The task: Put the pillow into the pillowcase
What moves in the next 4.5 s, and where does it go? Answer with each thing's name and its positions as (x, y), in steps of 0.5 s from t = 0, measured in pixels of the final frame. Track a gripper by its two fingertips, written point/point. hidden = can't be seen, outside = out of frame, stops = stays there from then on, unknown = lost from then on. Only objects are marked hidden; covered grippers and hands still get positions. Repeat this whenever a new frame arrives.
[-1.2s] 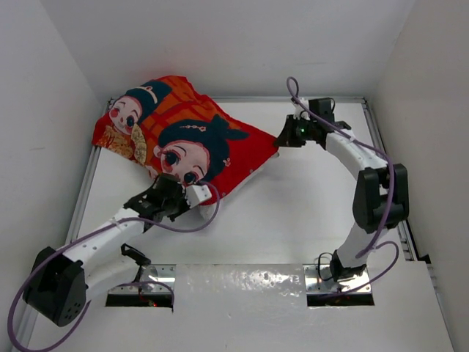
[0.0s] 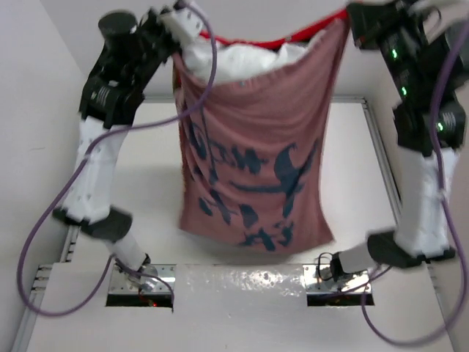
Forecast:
red printed pillowcase: (255, 143) (243, 108) (264, 97) (278, 97) (282, 102) (187, 171) (184, 178) (185, 179) (218, 174) (239, 170)
white pillow: (254, 136) (244, 106) (261, 100) (276, 101) (295, 95) hidden hidden hidden hidden hidden
robot's left gripper: (162, 17)/(164, 19) outside outside outside (137, 0)/(147, 4) outside/(15, 119) (66, 177)/(93, 173) (73, 178)/(101, 178) (137, 161)/(155, 168) (126, 129)/(151, 136)
robot's right gripper: (356, 1)/(357, 2) outside outside outside (267, 28)/(267, 28) (148, 214)/(153, 184) (239, 135)/(262, 129) (238, 157)/(245, 157) (289, 155)/(290, 155) (317, 133)/(342, 138)

